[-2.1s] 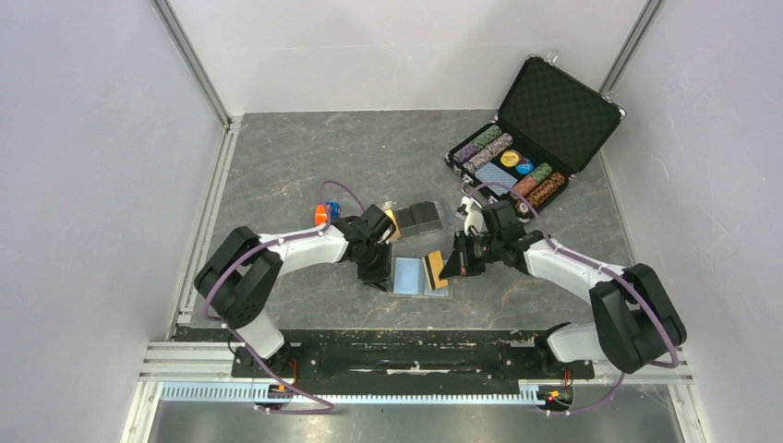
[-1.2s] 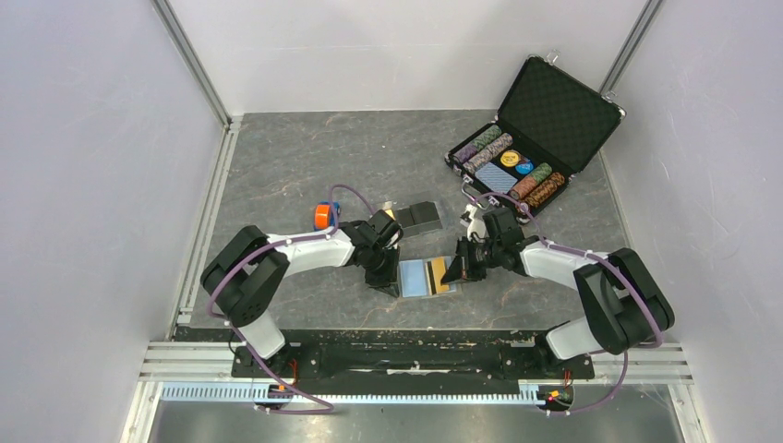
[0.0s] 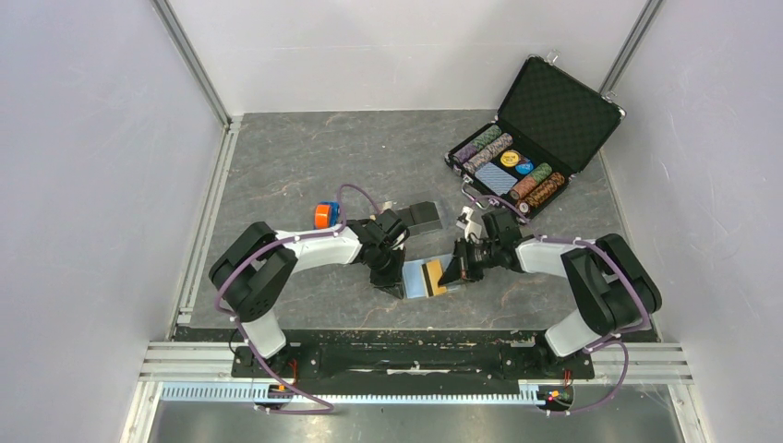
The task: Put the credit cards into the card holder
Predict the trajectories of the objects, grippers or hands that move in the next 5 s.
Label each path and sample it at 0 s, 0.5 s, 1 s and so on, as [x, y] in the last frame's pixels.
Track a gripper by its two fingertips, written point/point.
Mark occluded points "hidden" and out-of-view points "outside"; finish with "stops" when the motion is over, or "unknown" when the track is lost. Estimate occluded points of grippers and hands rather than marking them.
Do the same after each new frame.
robot's left gripper: [402, 295]/[402, 295] [403, 295]/[403, 295] [403, 295]/[403, 295] [403, 296]/[403, 296] [403, 296]/[403, 296] [404, 296]/[404, 296] [404, 296]/[404, 296] [406, 296]/[406, 296] [406, 296]/[406, 296] [388, 278]/[402, 279] [375, 254]/[390, 252]
robot's right gripper: [439, 282]/[439, 282] [443, 269]/[443, 269] [445, 277]/[445, 277] [442, 280]/[442, 280] [439, 281]/[439, 281] [434, 282]/[434, 282] [426, 284]/[426, 284] [423, 282]/[432, 283] [424, 284]/[429, 284] [418, 279]/[434, 279] [405, 249]/[421, 247]

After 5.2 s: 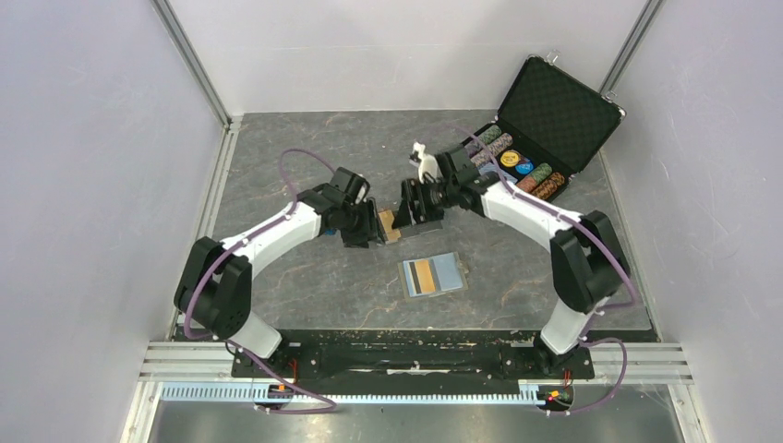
robot's left gripper: [370, 245]/[384, 241] [371, 222]/[379, 220] [372, 228]/[376, 227] [371, 229]/[375, 228] [369, 233]/[373, 232] [368, 234]/[372, 233] [367, 238]/[371, 237] [369, 247]/[373, 246] [369, 253]/[373, 253] stops
robot's right gripper: [394, 226]/[409, 223] [389, 220]/[401, 218] [393, 229]/[395, 228] [392, 226]/[392, 226] [389, 224]/[392, 224] [390, 227]/[400, 225] [392, 230]/[392, 230] [392, 230]/[392, 230] [384, 230]/[387, 229] [383, 230]/[386, 229] [391, 227]/[392, 227]

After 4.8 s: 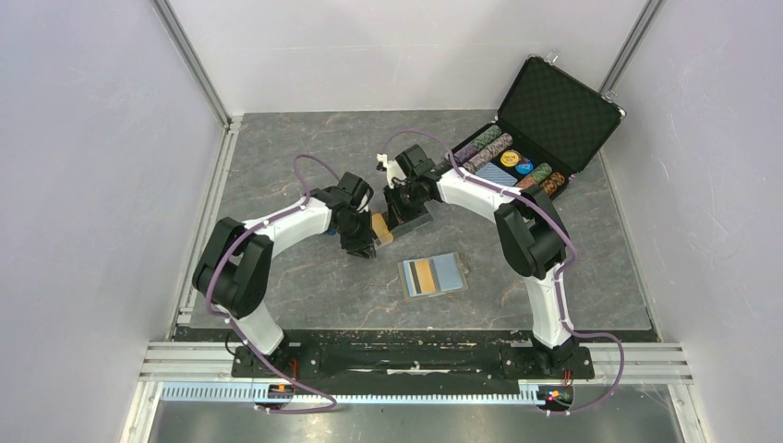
gold credit card with black stripe: [380, 228] [380, 228] [379, 229] [379, 230] [376, 231] [373, 229] [372, 229] [372, 230] [370, 228] [375, 214] [387, 206]
robot's left gripper: [370, 256]/[374, 255] [370, 255]/[374, 254] [369, 255]/[374, 254] [369, 255]/[374, 254] [363, 244]/[366, 242] [363, 238]/[368, 236] [360, 239]/[365, 237] [360, 241]/[364, 239] [359, 238]/[364, 236] [355, 226]/[365, 222] [368, 212]/[381, 205]
robot's right gripper: [390, 228]/[390, 228] [388, 229]/[395, 226] [387, 231]/[387, 231] [386, 233]/[390, 231] [386, 232]/[386, 232] [383, 232]/[384, 232] [377, 230]/[377, 230] [367, 228]/[369, 228] [369, 233]/[372, 232] [373, 225]/[373, 225] [404, 217]/[404, 217]

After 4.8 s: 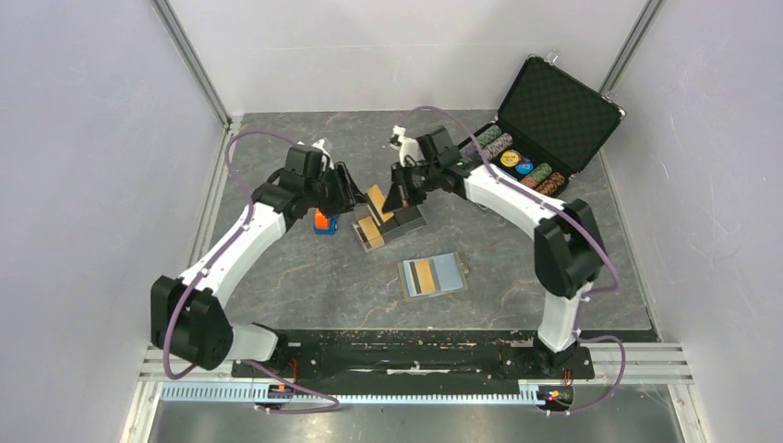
gold credit card with black stripe: [379, 203] [397, 209] [411, 214] [413, 215] [415, 217] [417, 216] [418, 217] [418, 232] [420, 254] [424, 280] [421, 280]
robot's left gripper: [354, 207]/[368, 201] [396, 217]/[404, 210] [412, 216]/[416, 212] [415, 215]/[415, 215] [411, 227]/[414, 223] [413, 225]/[413, 225] [414, 226]/[414, 224] [417, 226]/[417, 226] [424, 267]/[424, 267] [420, 287]/[420, 287] [418, 289]/[418, 289]
robot's right gripper: [384, 209]/[384, 209] [414, 228]/[414, 228] [416, 220]/[416, 220] [418, 221]/[418, 221] [421, 225]/[421, 225] [423, 224]/[423, 224] [423, 225]/[423, 225] [423, 233]/[427, 236] [449, 255]/[467, 254] [456, 274]/[470, 272] [457, 292]/[464, 292]

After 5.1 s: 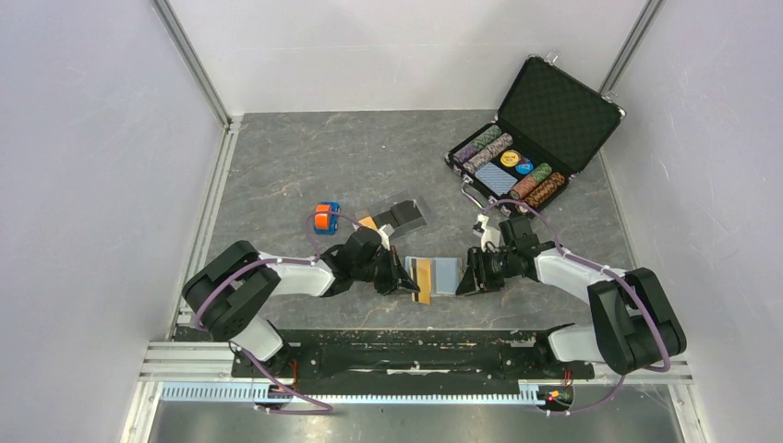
gold credit card with black stripe: [421, 280] [423, 277] [429, 273] [428, 270] [426, 273] [426, 273] [427, 273] [429, 272] stops
robot's left gripper: [419, 288]/[419, 288] [421, 281]/[421, 281] [429, 276]/[429, 276] [428, 275]/[428, 275] [424, 276]/[424, 276] [425, 277]/[425, 277] [426, 275]/[426, 275] [427, 274]/[427, 274] [430, 275]/[430, 275] [436, 275]/[436, 275] [429, 279]/[439, 278]

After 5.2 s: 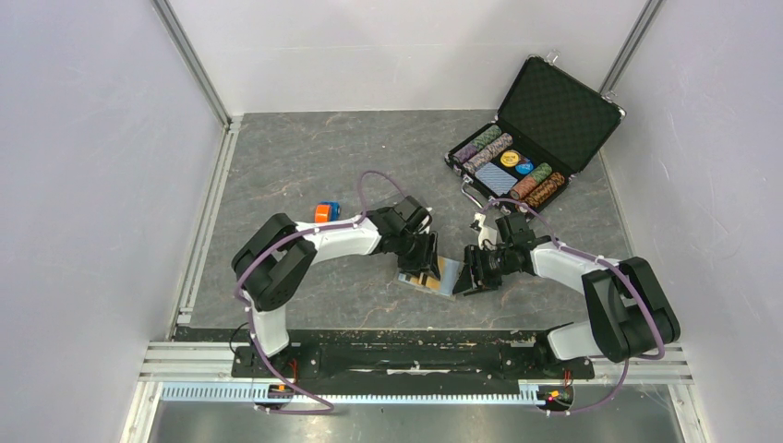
gold credit card with black stripe: [418, 269] [421, 270] [420, 270] [420, 269] [420, 270] [422, 270] [422, 270] [424, 270] [428, 268] [441, 268] [450, 268]
gold credit card with black stripe: [432, 274] [438, 274] [439, 274] [440, 274] [443, 274] [446, 273] [448, 273] [449, 274] [451, 274] [458, 272] [464, 270]
light blue folding card holder: [431, 273] [432, 274] [432, 273] [432, 273] [432, 273] [433, 273] [433, 273] [435, 273] [439, 272] [451, 271] [460, 270]
robot's left gripper: [426, 278]/[439, 278] [428, 281]/[441, 283] [427, 282]/[446, 287] [422, 278]/[441, 285] [436, 280]/[451, 284] [418, 272]/[438, 278] [393, 263]/[413, 262] [403, 267]/[422, 267] [413, 260]/[428, 259] [435, 264]/[447, 263] [444, 265]/[455, 265]
robot's right gripper: [454, 291]/[463, 292] [454, 291]/[462, 291] [454, 291]/[462, 291] [454, 291]/[462, 291] [454, 291]/[462, 291] [453, 288]/[464, 288] [458, 279]/[473, 278] [459, 281]/[471, 280] [458, 282]/[467, 282] [461, 277]/[478, 275] [470, 272]/[490, 268]

